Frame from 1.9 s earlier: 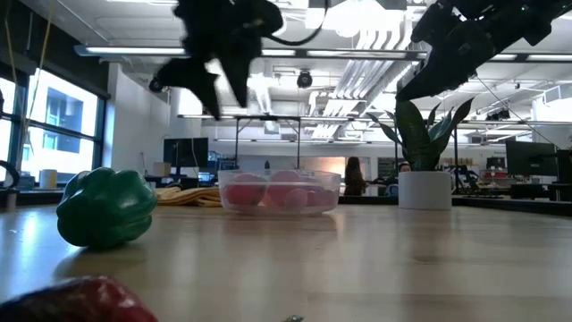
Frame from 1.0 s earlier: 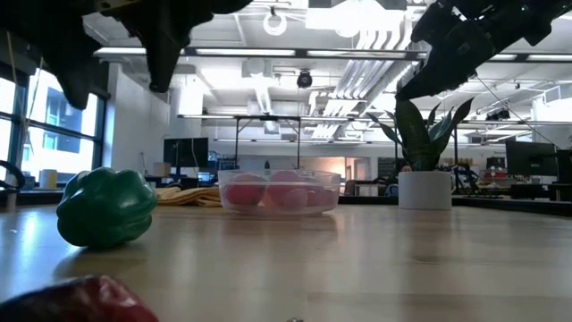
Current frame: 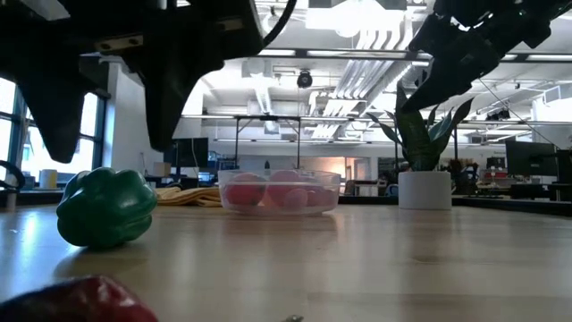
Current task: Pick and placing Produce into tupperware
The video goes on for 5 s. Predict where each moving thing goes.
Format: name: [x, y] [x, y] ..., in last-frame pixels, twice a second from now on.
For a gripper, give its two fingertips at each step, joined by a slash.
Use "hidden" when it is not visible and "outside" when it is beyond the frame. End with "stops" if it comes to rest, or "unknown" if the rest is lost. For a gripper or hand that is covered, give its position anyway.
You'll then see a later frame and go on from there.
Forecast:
green bell pepper: [106, 208] [99, 209] [107, 208] [114, 208] [122, 207] [117, 207] [129, 207] [141, 207] stops
robot's left gripper: [75, 165]/[164, 152] [73, 205]/[166, 195] [77, 225]/[172, 216] [79, 237]/[174, 229] [94, 235]/[173, 227] [88, 235]/[172, 228] [107, 223]/[212, 210] [101, 216]/[221, 199] [86, 230]/[214, 215] [79, 237]/[203, 221] [89, 238]/[206, 222]

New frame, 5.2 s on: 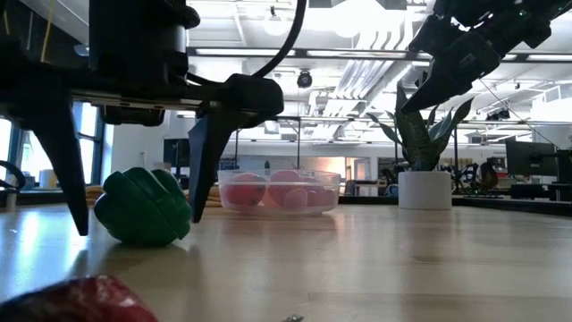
green bell pepper: [143, 207] [145, 206] [147, 205] [167, 154] [216, 106] [251, 111] [263, 133] [271, 153] [270, 161] [270, 169] [270, 177]
robot's left gripper: [99, 236]/[198, 223] [111, 235]/[192, 223] [122, 232]/[195, 221] [144, 181]/[206, 177] [201, 115]/[242, 116] [236, 124]/[264, 122] [250, 142]/[276, 139] [258, 162]/[284, 159] [257, 174]/[283, 171] [256, 174]/[282, 171] [252, 174]/[285, 171]

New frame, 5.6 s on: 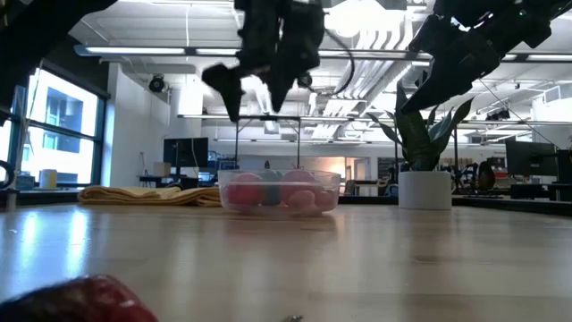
dark red chili pepper: [79, 311] [79, 311] [79, 311] [79, 311] [79, 311] [79, 311] [79, 311] [79, 311] [75, 311] [66, 312] [74, 281]
robot's left gripper: [234, 127]/[272, 116] [231, 79]/[291, 66] [155, 89]/[254, 54] [53, 140]/[249, 62] outside/[284, 135] outside/[333, 205] outside/[363, 276] outside/[325, 287] outside/[242, 306] outside outside

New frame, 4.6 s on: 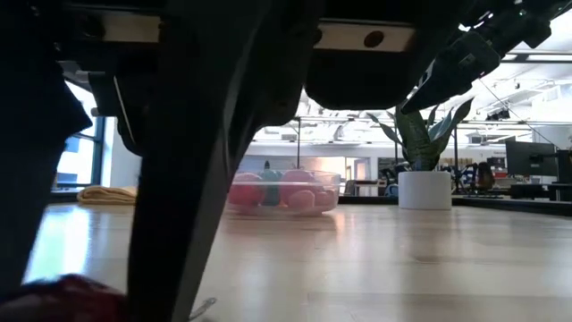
dark red chili pepper: [64, 312] [76, 273] [89, 234] [109, 157] [208, 41] [273, 78] [277, 118] [280, 155] [279, 173] [275, 186] [271, 199]
robot's left gripper: outside outside outside [120, 183]/[181, 177] [209, 49]/[234, 46] [278, 79]/[291, 76] [272, 123]/[282, 122] [278, 162]/[288, 160] [276, 183]/[286, 182] [276, 183]/[288, 182] [267, 176]/[288, 172]

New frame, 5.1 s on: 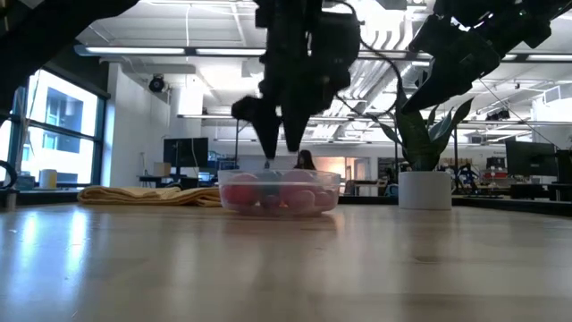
robot's left gripper: [270, 162]/[290, 156] [298, 86]/[313, 72] [333, 59]/[333, 58] [335, 18]/[335, 18] [285, 8]/[285, 8] [227, 23]/[227, 23] [160, 23]/[160, 23] [141, 29]/[141, 29] [146, 45]/[146, 45] [147, 82]/[147, 82] [147, 82]/[147, 82]

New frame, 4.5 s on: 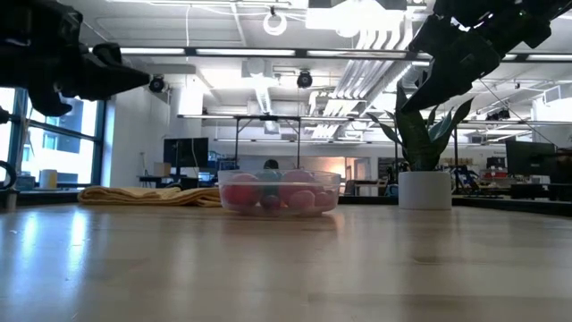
robot's right gripper: [402, 111]/[401, 113] [397, 105]/[396, 107] outside outside outside [441, 77]/[441, 77] [435, 99]/[435, 99] stops

